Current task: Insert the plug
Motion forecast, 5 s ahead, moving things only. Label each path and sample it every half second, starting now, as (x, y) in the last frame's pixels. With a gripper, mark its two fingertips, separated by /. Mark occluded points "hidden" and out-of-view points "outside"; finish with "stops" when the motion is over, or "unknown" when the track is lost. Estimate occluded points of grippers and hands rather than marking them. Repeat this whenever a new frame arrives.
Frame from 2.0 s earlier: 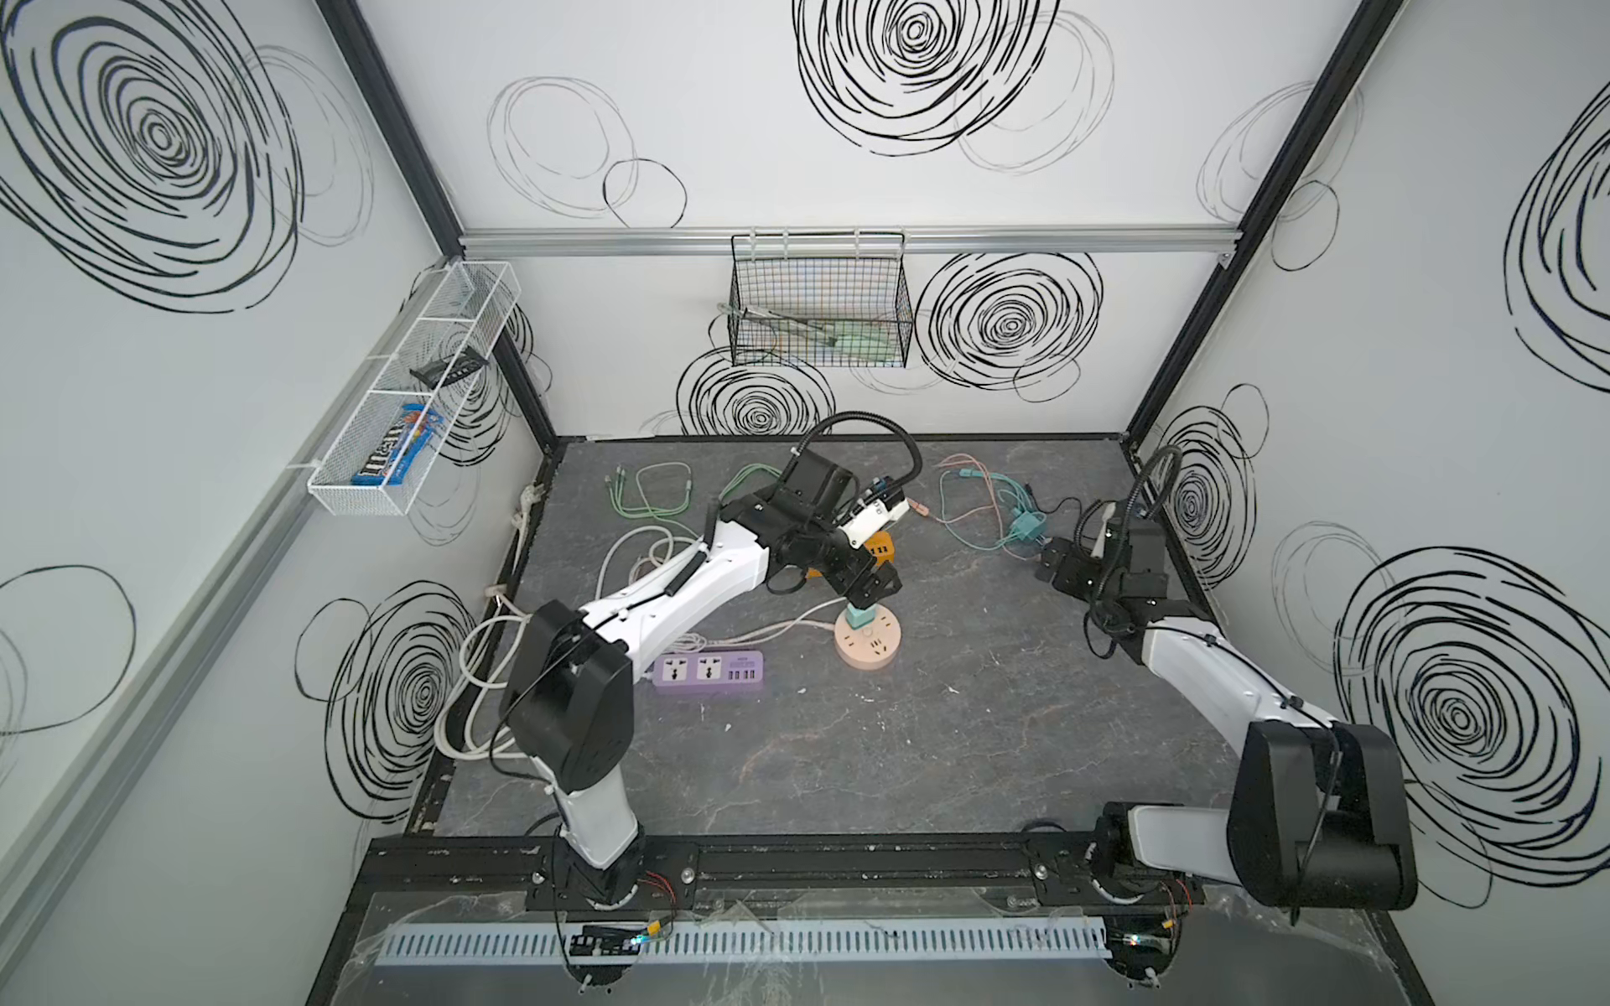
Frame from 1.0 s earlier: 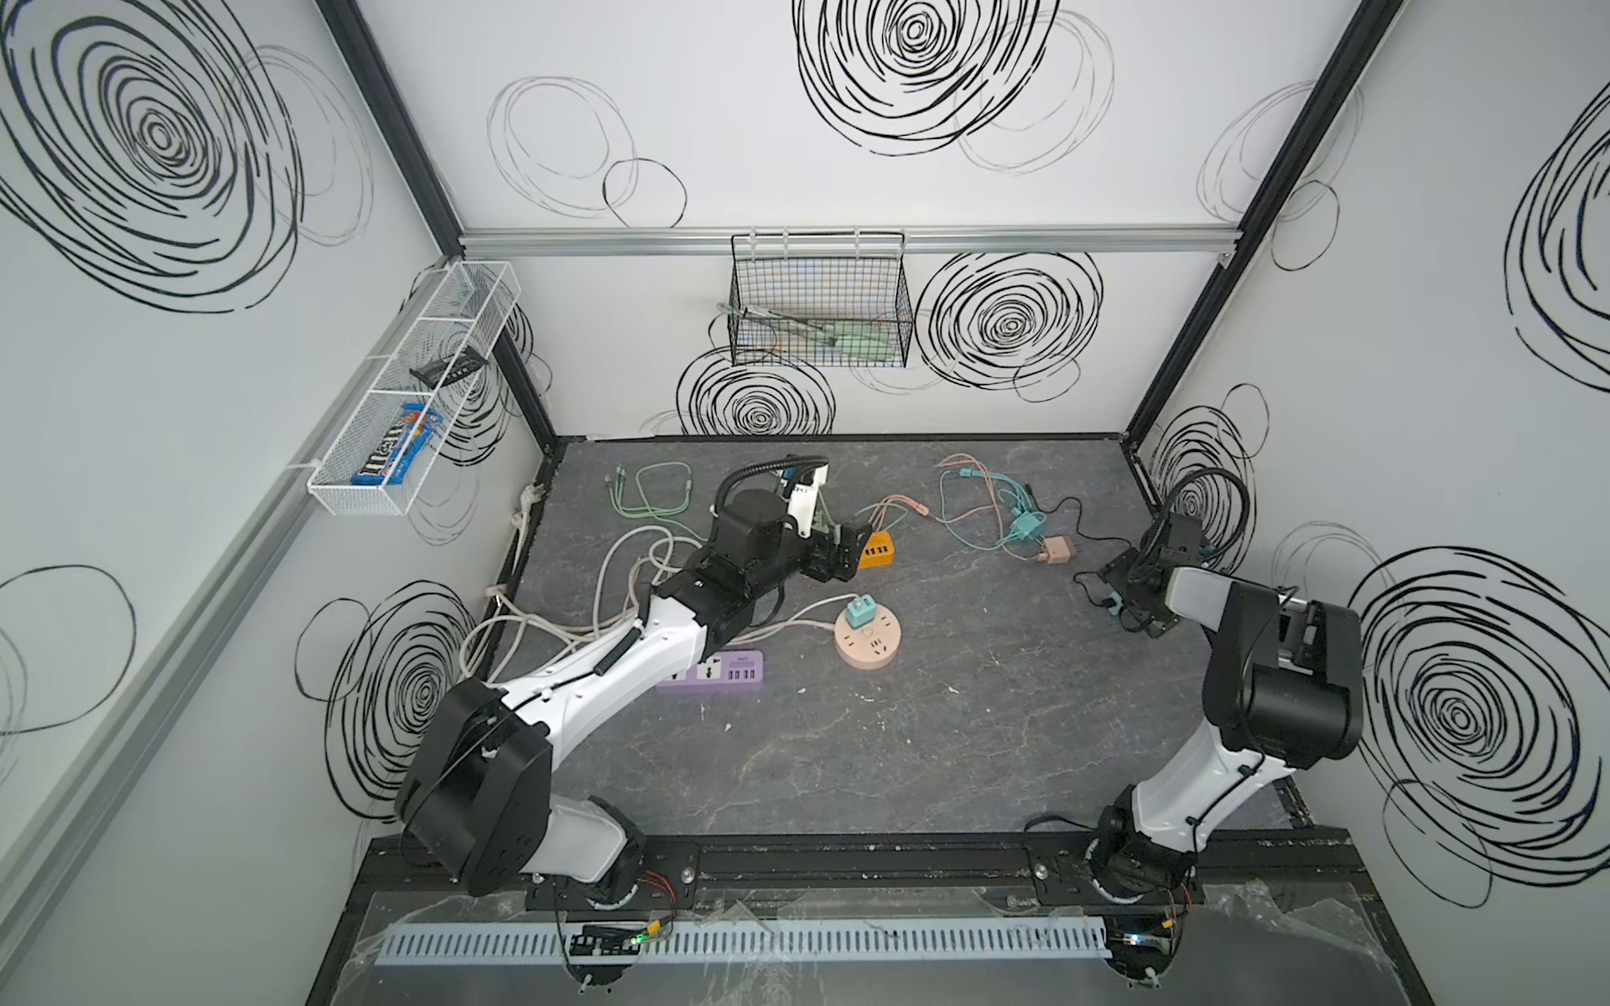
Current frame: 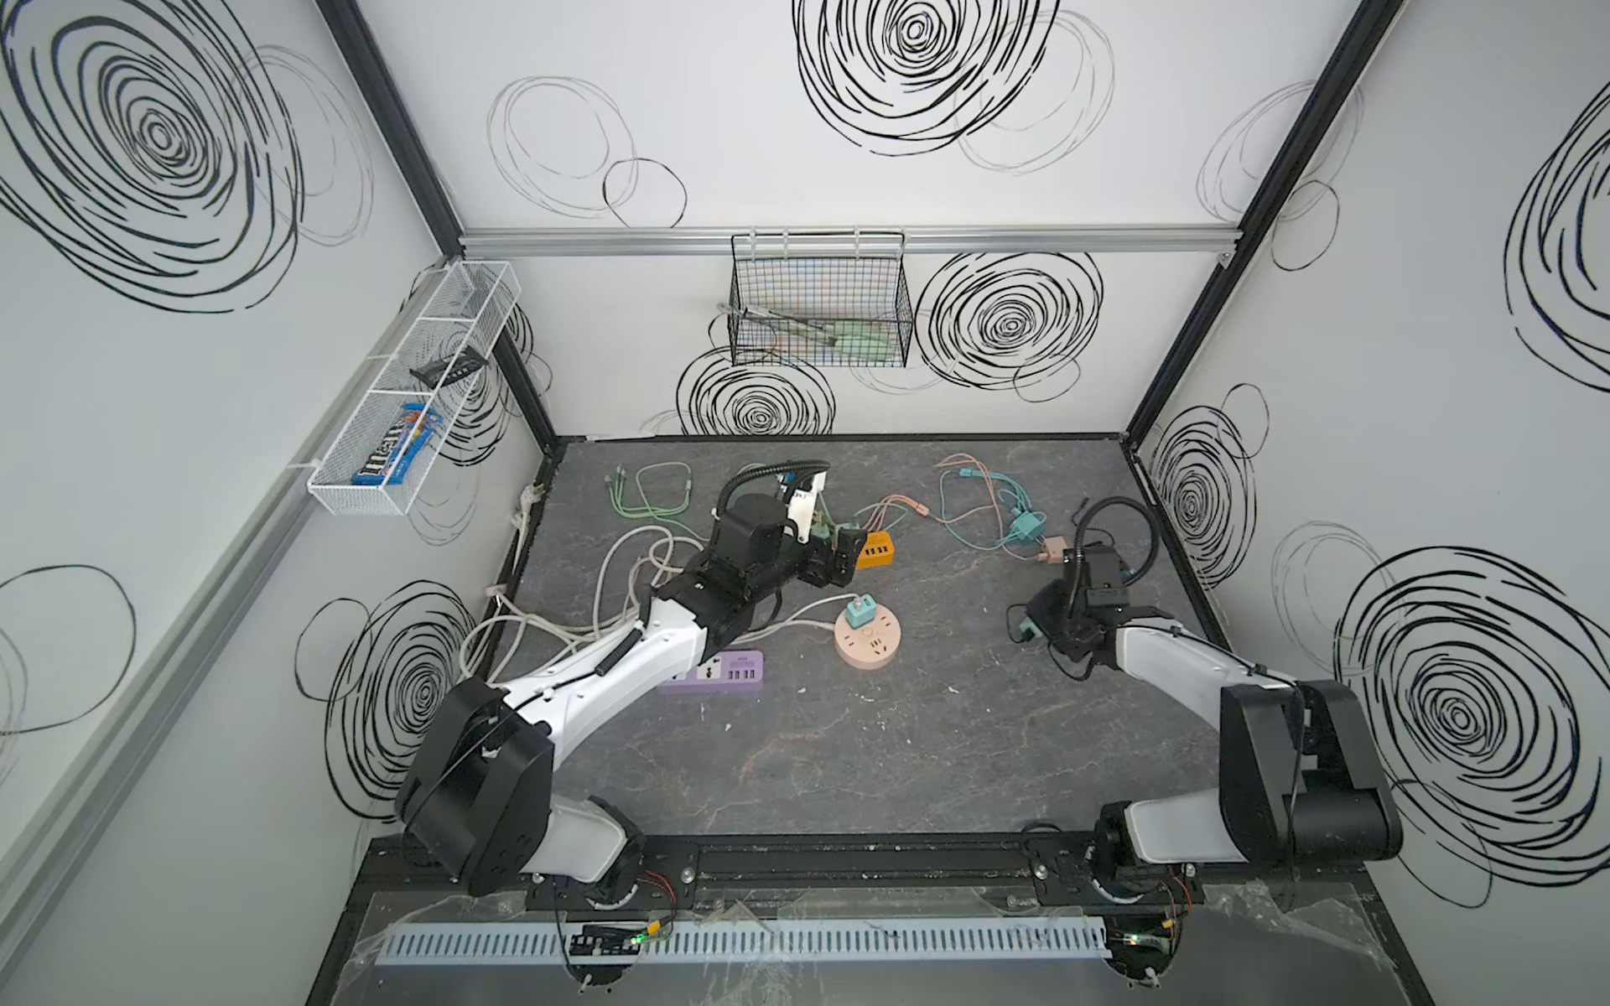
teal charger with black cable: (1029, 626) (946, 649) (943, 646) (943, 649) hidden hidden hidden hidden hidden hidden (923, 586)
left gripper: (848, 581)/(865, 533) (845, 586)/(863, 538) (845, 586)/(863, 538) (843, 591)/(858, 541) (841, 592)/(858, 543) (840, 594)/(858, 546) (840, 594)/(858, 547) (846, 592)/(865, 548) (862, 597)/(882, 560) (882, 606)/(901, 578) (899, 612)/(916, 593)
right gripper: (1034, 636)/(1026, 614) (956, 659)/(951, 634) (956, 659)/(948, 629) (921, 636)/(918, 606) (923, 659)/(917, 627) (926, 682)/(916, 649) (927, 685)/(918, 658) (938, 682)/(929, 662) (938, 661)/(934, 643) (926, 626)/(931, 609) (915, 600)/(929, 580)

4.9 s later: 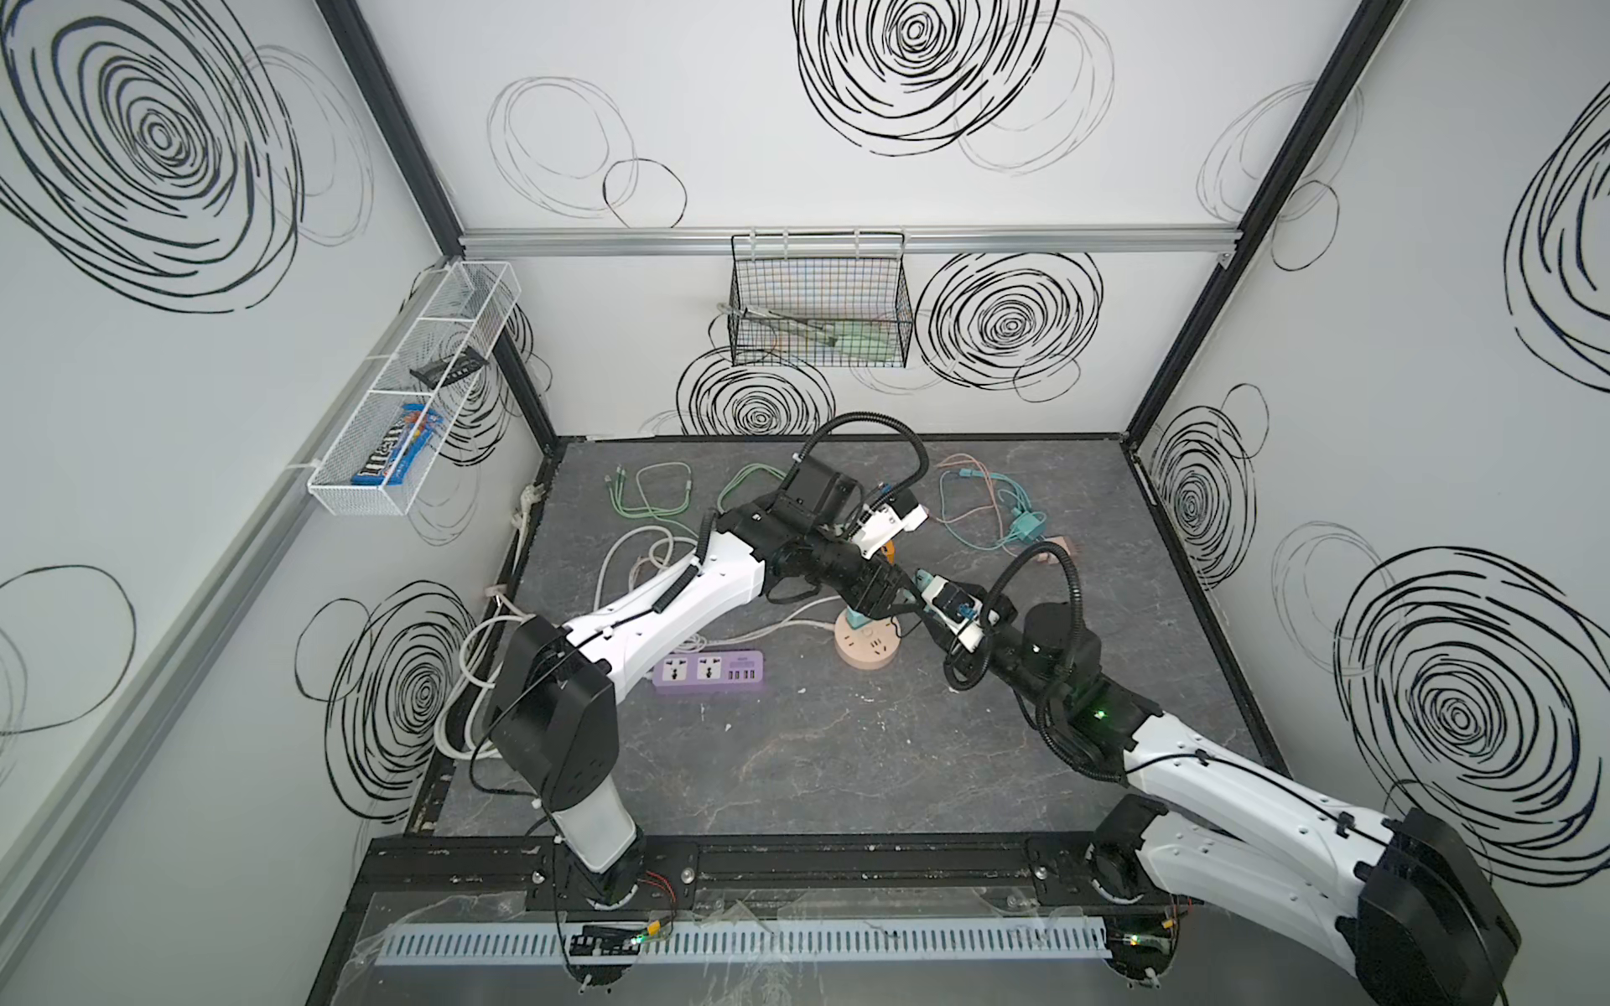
teal charger with black cable: (923, 586) (922, 584) (917, 576) (911, 567) (911, 568) (909, 572) (905, 600) (890, 630) hidden hidden hidden
left gripper: (898, 614)/(916, 594) (903, 606)/(917, 589) (904, 591)/(915, 577) (901, 577)/(911, 564) (901, 578)/(911, 566) (899, 584)/(909, 571) (895, 613)/(905, 600) (878, 641)/(890, 629) stops
right gripper: (916, 599)/(928, 581) (911, 608)/(931, 578) (934, 611)/(946, 571) (980, 612)/(972, 572) (986, 622)/(978, 588) (981, 626)/(971, 600) (1003, 584)/(1001, 566) (1082, 506)/(1091, 490) (1106, 486)/(1114, 471) stops

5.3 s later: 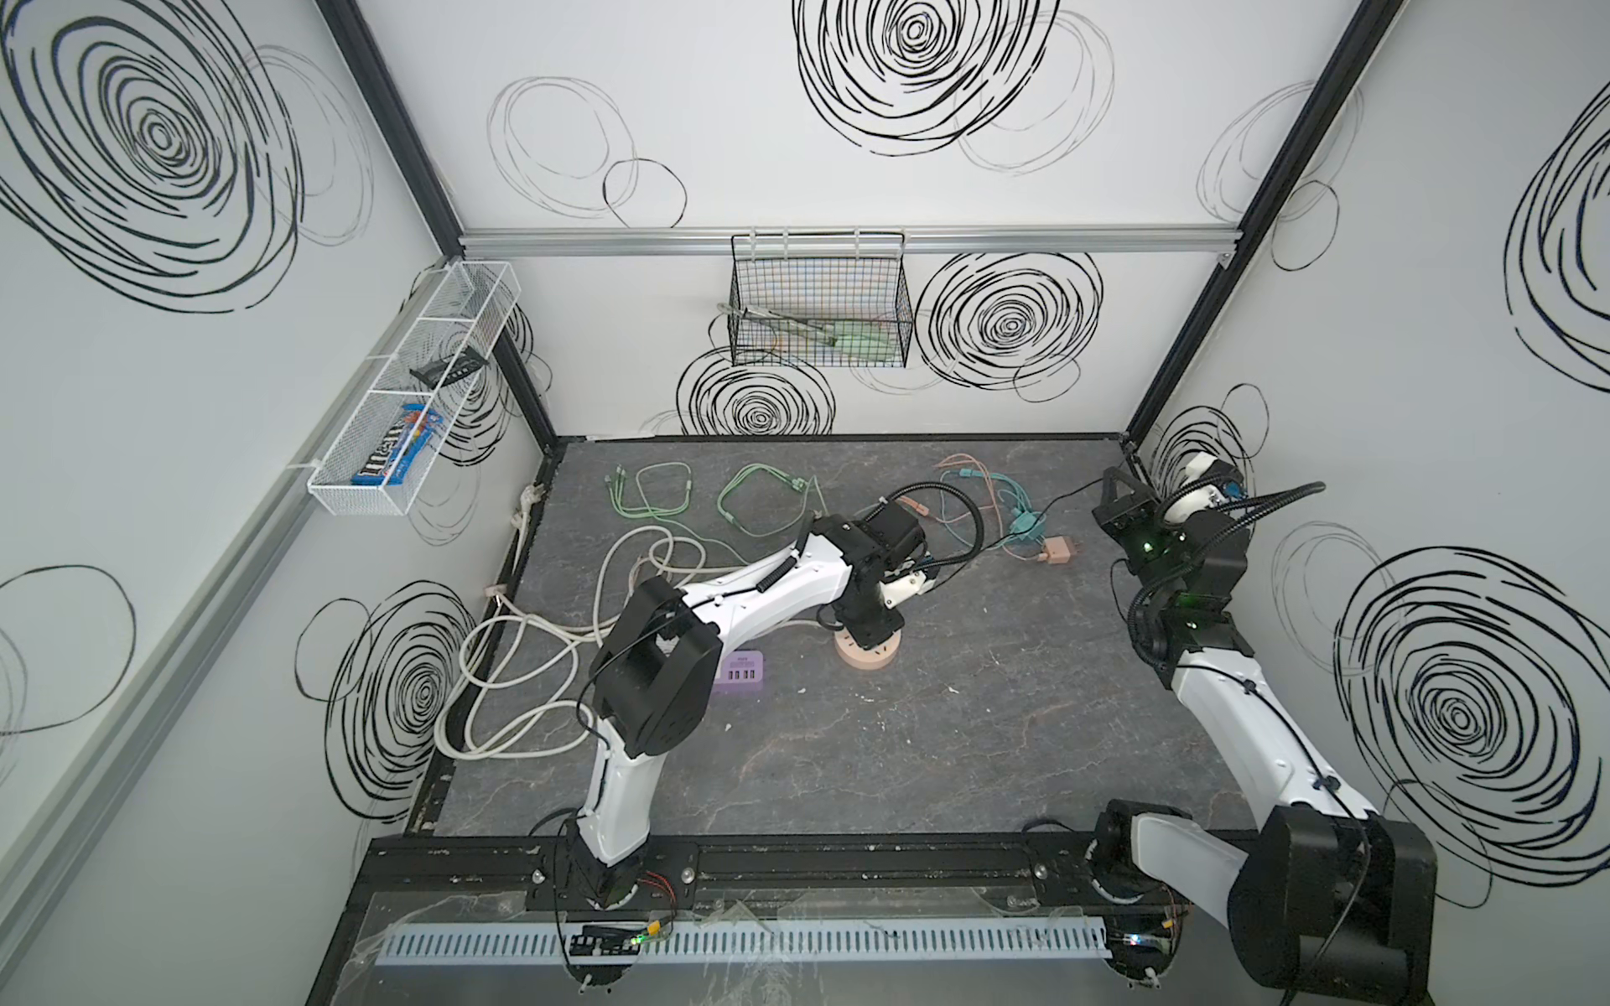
round pink power socket: (868, 639) (868, 639) (868, 641) (868, 643) (864, 633) (853, 601) stops
left gripper: (870, 646)/(885, 636) (870, 646)/(885, 636) (870, 651)/(885, 641) (868, 655)/(885, 645) (864, 645)/(882, 635) (853, 611)/(870, 601) (823, 623)/(848, 599) (779, 596)/(783, 555) (721, 609)/(709, 570) (701, 626)/(682, 594) (705, 629)/(685, 601)
right gripper: (1104, 485)/(1112, 470) (1104, 485)/(1112, 473) (1104, 485)/(1112, 473) (1102, 487)/(1110, 475) (1098, 489)/(1106, 476) (1087, 493)/(1094, 478) (1083, 510)/(1091, 495) (1078, 555)/(1087, 537) (1069, 555)/(1079, 530) stops

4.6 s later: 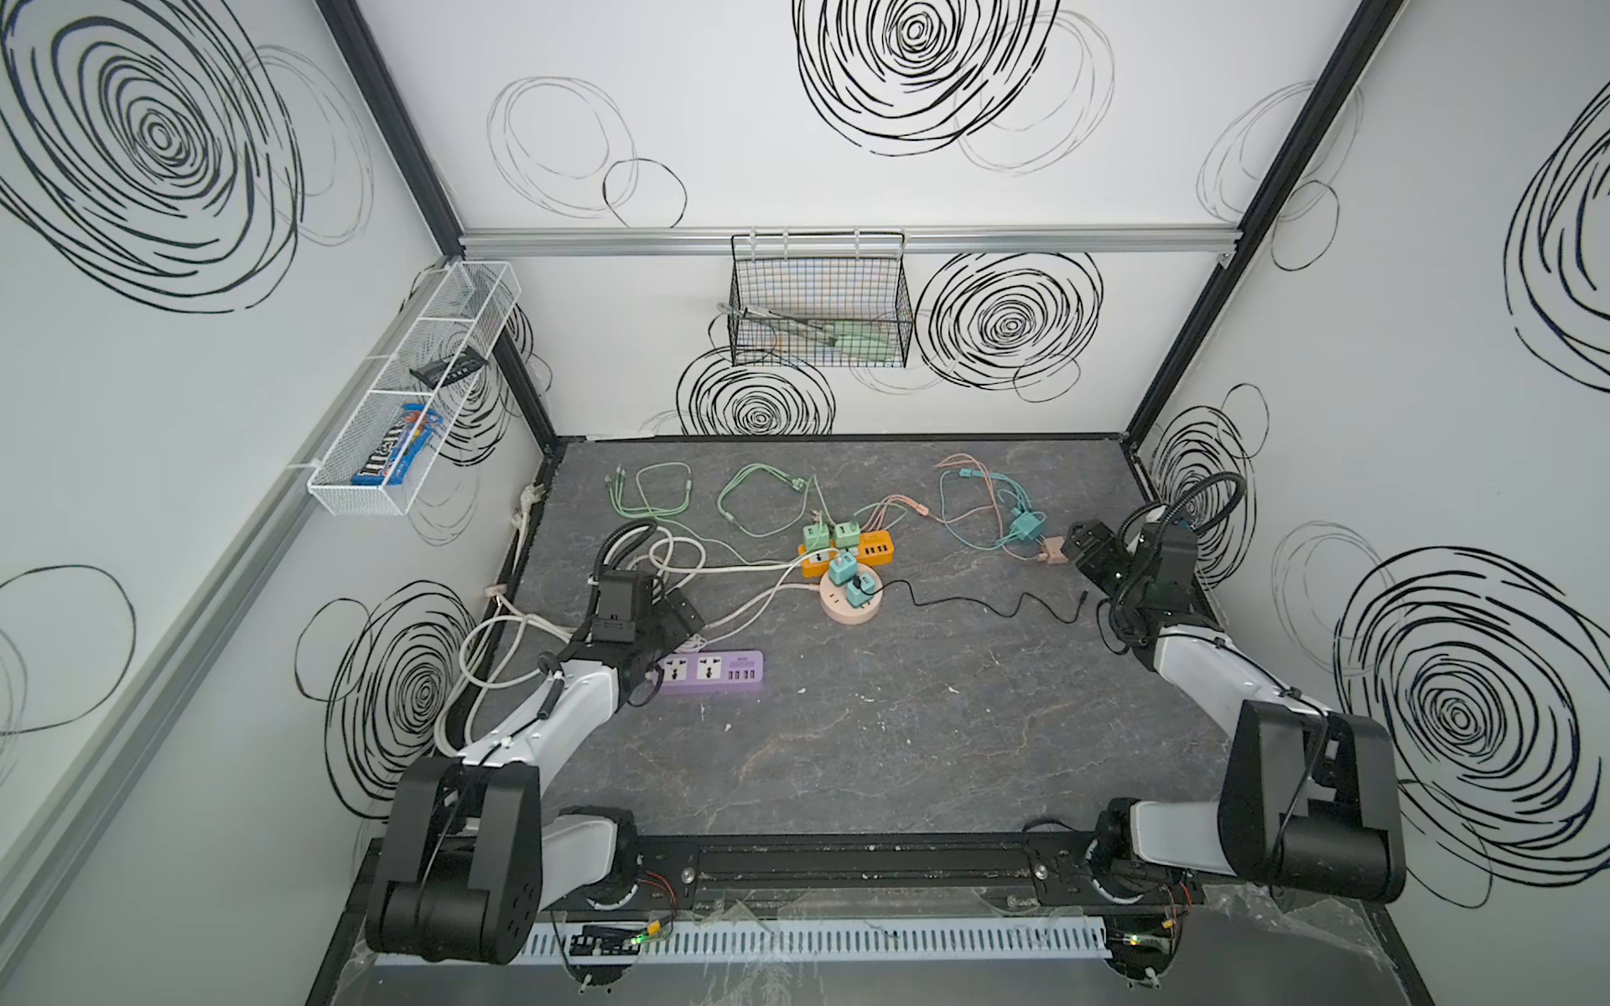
purple power strip: (707, 672) (707, 672) (767, 692) (775, 694) (775, 694) (774, 694) (782, 693) (820, 687) (912, 668) (901, 684) (901, 684)
left gripper: (699, 629)/(679, 599) (707, 629)/(687, 601) (791, 644)/(776, 610) (768, 624)/(753, 589) (727, 603)/(710, 568) (689, 602)/(666, 569) (700, 606)/(676, 574) (740, 616)/(722, 586) (770, 611)/(755, 576) (778, 606)/(763, 571) (785, 603)/(770, 566)
right gripper: (1067, 553)/(1077, 526) (1059, 553)/(1072, 526) (1041, 551)/(1049, 521) (941, 637)/(925, 610) (840, 720)/(803, 696) (797, 729)/(767, 704) (790, 718)/(777, 679) (820, 704)/(813, 669) (912, 685)/(907, 650) (898, 702)/(895, 666) (894, 702)/(889, 662)

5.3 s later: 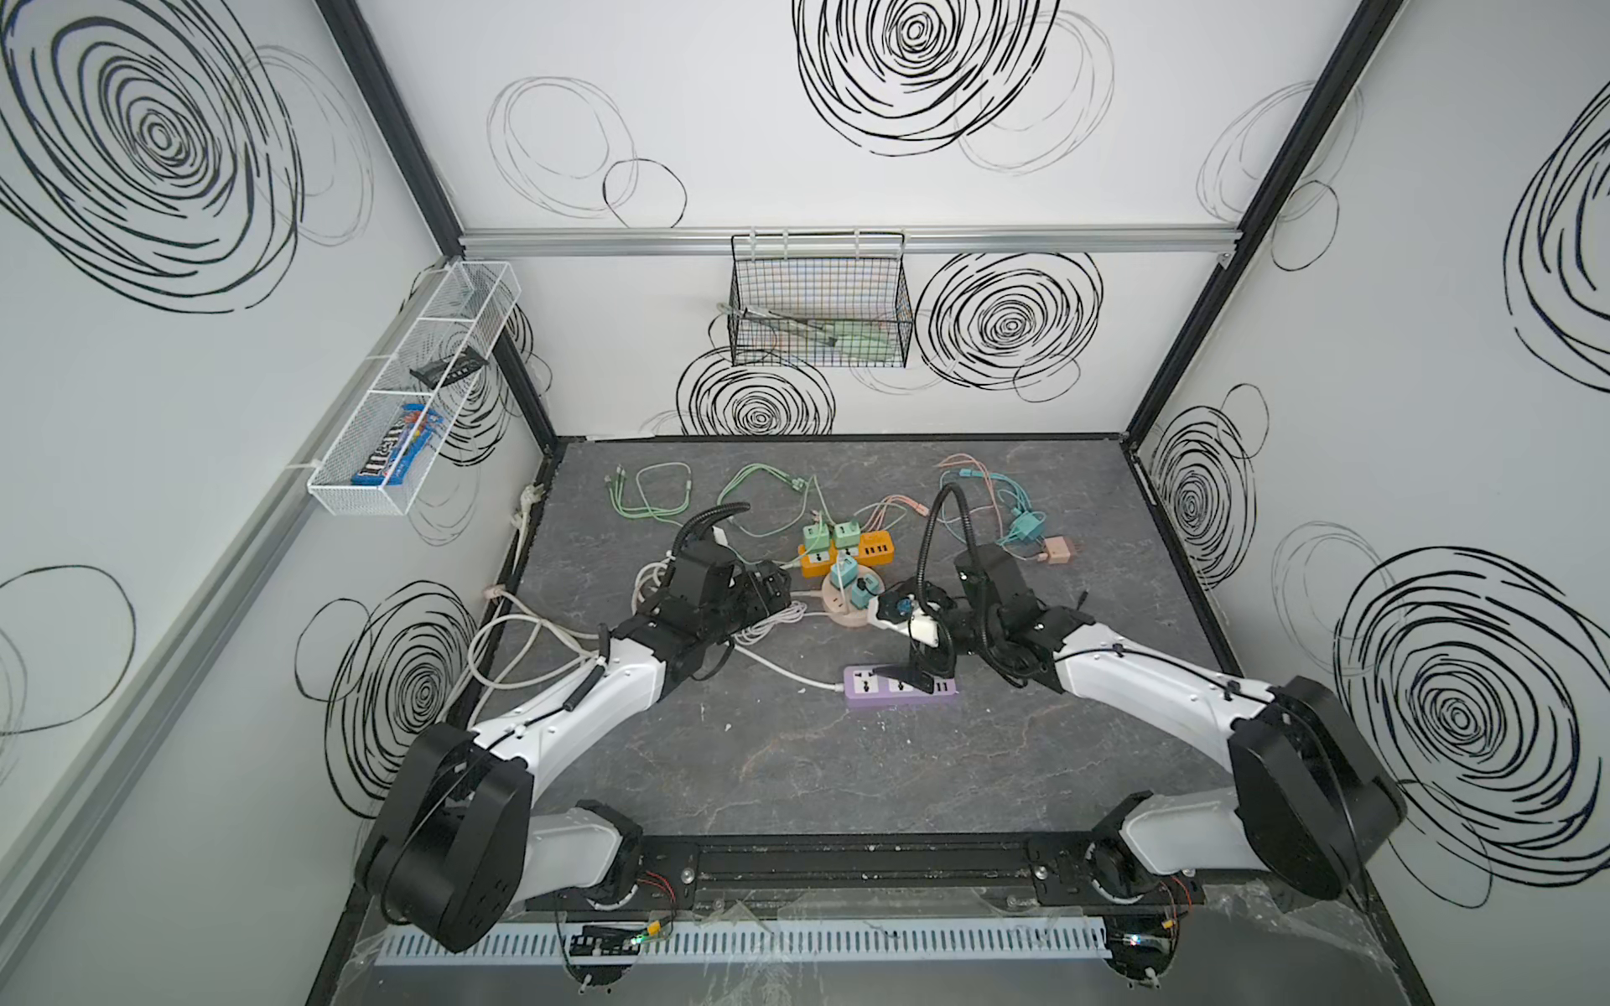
teal charger with teal cable: (1026, 526) hidden hidden hidden (1029, 533) (1030, 537) (1022, 548) (1004, 561) (986, 575) stops
right gripper: (923, 689)/(878, 669) (964, 596)/(953, 563) (1001, 549)/(1013, 513) (1007, 531)/(1020, 503) (1028, 507)/(1037, 486) (1060, 465)/(1068, 447) (1057, 455)/(1064, 437) (1025, 484)/(1029, 465) (992, 513)/(995, 493) (974, 514)/(977, 493) (966, 519)/(969, 495)

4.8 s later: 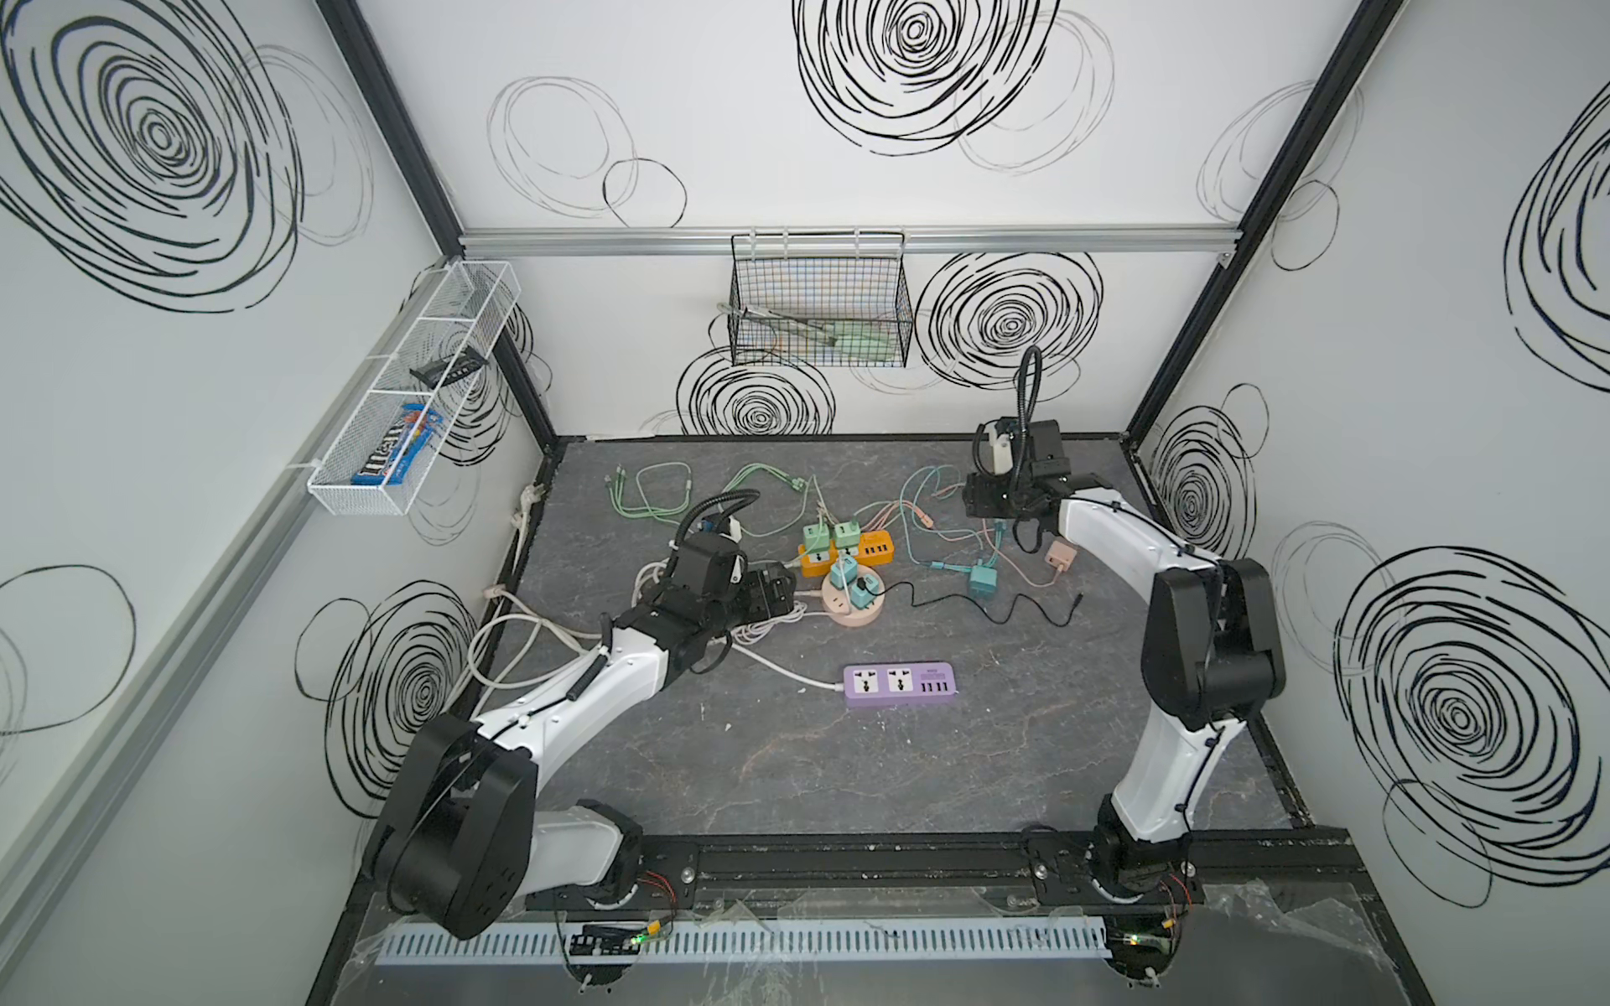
teal charger with teal cable: (981, 578) hidden hidden hidden hidden (930, 557) (924, 562) (911, 560) (901, 544) (897, 518) (898, 511)
left gripper: (795, 609)/(790, 566) (797, 612)/(793, 569) (799, 614)/(796, 572) (816, 609)/(818, 570) (858, 592)/(868, 561) (896, 579)/(913, 554) (911, 579)/(925, 557) (905, 571)/(916, 555) (897, 555)/(907, 540) (894, 530)/(904, 515) (895, 524)/(905, 509)
right gripper: (966, 508)/(969, 485) (967, 540)/(969, 514) (968, 572)/(969, 543) (961, 587)/(964, 559) (941, 577)/(951, 554) (924, 570)/(940, 551) (918, 575)/(933, 552) (909, 579)/(939, 537) (920, 575)/(949, 521) (960, 557)/(951, 523) (956, 582)/(932, 543)

